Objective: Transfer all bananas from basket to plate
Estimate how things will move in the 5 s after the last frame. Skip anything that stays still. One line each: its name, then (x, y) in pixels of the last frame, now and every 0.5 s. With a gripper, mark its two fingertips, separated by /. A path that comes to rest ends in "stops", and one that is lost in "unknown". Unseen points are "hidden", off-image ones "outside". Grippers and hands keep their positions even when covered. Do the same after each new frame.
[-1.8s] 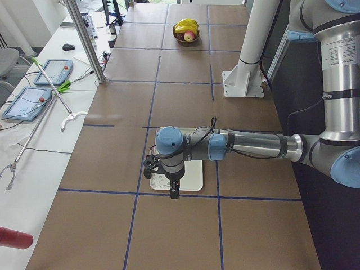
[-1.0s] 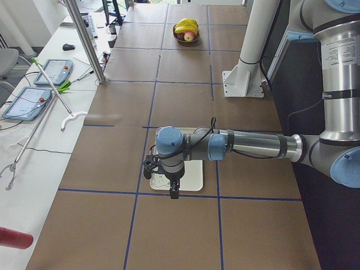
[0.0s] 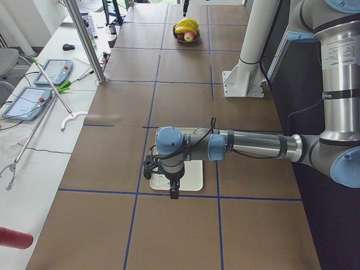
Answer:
bright yellow banana: (186, 22) (186, 22) (186, 22) (186, 22) (185, 21) (183, 19) (180, 21) (175, 25) (172, 30) (175, 38) (178, 47)
robot's left gripper: (177, 195)/(178, 175) (177, 196)/(178, 176) (177, 197)/(178, 177) (177, 197)/(178, 177) (177, 197)/(178, 177) (177, 196)/(178, 176) (176, 192)/(178, 172) (158, 175)/(163, 157) (153, 156)/(159, 139) (153, 132)/(155, 115) (162, 108)/(162, 93)
robot's right gripper: (184, 16)/(186, 12) (187, 21)/(188, 16) (187, 23)/(189, 19) (187, 24)/(188, 20) (187, 23)/(188, 21) (186, 21)/(187, 19) (182, 13)/(181, 11) (178, 17)/(177, 17) (177, 28)/(175, 28) (176, 39)/(175, 38) (178, 48)/(178, 47)

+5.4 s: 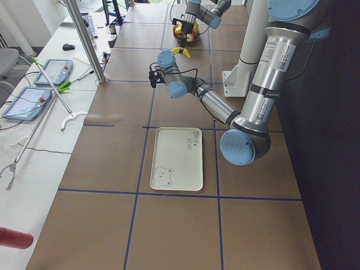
bright yellow banana: (181, 52) (178, 61) (177, 67) (180, 69) (180, 69) (181, 69) (181, 72) (181, 77) (180, 84) (178, 110) (176, 135)
robot's left gripper: (173, 96)/(171, 82) (177, 77)/(171, 65) (179, 71)/(172, 59) (181, 73)/(174, 62) (182, 73)/(176, 64) (181, 72)/(176, 65) (180, 71)/(177, 67) (180, 71)/(177, 67) (176, 85)/(174, 81) (173, 112)/(171, 108) (172, 139)/(169, 134)
robot's right gripper: (180, 53)/(180, 53) (182, 59)/(182, 59) (185, 65)/(185, 66) (187, 66)/(186, 67) (188, 66)/(187, 67) (189, 66)/(189, 67) (190, 66)/(190, 67) (193, 60)/(193, 64) (193, 55)/(193, 58) (184, 47)/(185, 47) (182, 37)/(182, 35)

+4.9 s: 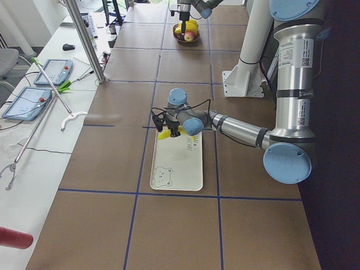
bright yellow banana: (176, 133) (174, 151) (171, 169) (170, 179) stops
robot's left gripper: (172, 136)/(170, 131) (165, 160)/(163, 155) (166, 176)/(164, 171) (167, 178)/(164, 168) (165, 167)/(160, 150) stops
robot's right gripper: (182, 38)/(182, 37) (183, 30)/(182, 27) (184, 28)/(182, 25) (184, 28)/(182, 25) (184, 26)/(183, 23) (187, 27)/(185, 22) (189, 29)/(187, 24) (190, 31)/(189, 27) (191, 31)/(190, 27) (191, 30)/(190, 28) (191, 25)/(190, 23)

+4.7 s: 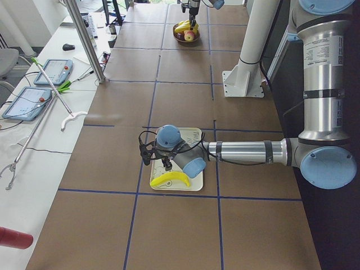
dark yellow banana: (186, 28) (183, 26) (180, 25) (180, 40) (180, 55) (180, 62) (180, 68) (179, 71) (179, 74) (178, 78) (174, 106)
robot's left gripper: (165, 166)/(160, 149) (165, 162)/(161, 145) (165, 145)/(163, 128) (163, 118)/(161, 103) (164, 94)/(161, 79) (166, 79)/(163, 64) (175, 72)/(172, 58) (178, 72)/(176, 59) (177, 70)/(176, 65) (175, 78)/(173, 73) (170, 108)/(167, 104)
robot's right gripper: (191, 29)/(190, 27) (190, 23)/(189, 21) (185, 24)/(184, 23) (184, 37)/(184, 37) (185, 54)/(185, 54) (184, 62)/(184, 63) (186, 68)/(186, 68) (187, 69)/(187, 70) (187, 68)/(187, 69) (187, 61)/(187, 63) (180, 54)/(181, 54)

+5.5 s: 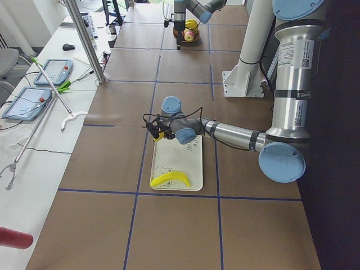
dark yellow banana: (170, 135) (170, 152) (169, 164) (169, 166) stops
robot's left gripper: (166, 137)/(163, 133) (164, 161)/(160, 157) (163, 170)/(159, 165) (163, 165)/(154, 151) (167, 142)/(160, 128) (170, 136)/(164, 122) stops
robot's right gripper: (179, 49)/(180, 45) (181, 46)/(181, 40) (181, 45)/(181, 40) (181, 45)/(181, 39) (187, 35)/(184, 30) (191, 27)/(188, 22) (192, 27)/(188, 22) (191, 25)/(188, 21) (190, 26)/(187, 21) stops

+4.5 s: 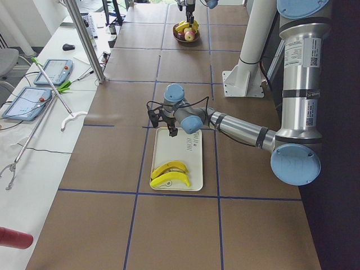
yellow banana: (186, 26) (186, 26) (186, 26) (186, 26) (184, 28) (181, 30) (182, 37) (185, 47) (187, 57) hidden hidden
robot's left gripper: (171, 135)/(165, 121) (171, 135)/(165, 121) (171, 135)/(165, 121) (171, 135)/(165, 121) (171, 133)/(166, 119) (170, 120)/(166, 105) (172, 96)/(168, 82) (178, 80)/(174, 66) (182, 72)/(177, 59) (186, 71)/(180, 58) (186, 71)/(181, 59)
robot's right gripper: (190, 27)/(188, 22) (190, 27)/(188, 23) (190, 28)/(188, 25) (189, 28)/(188, 26) (189, 25)/(187, 23) (184, 27)/(183, 26) (184, 40)/(184, 40) (189, 57)/(189, 56) (192, 64)/(191, 64) (195, 66)/(194, 66) (195, 66)/(194, 66)

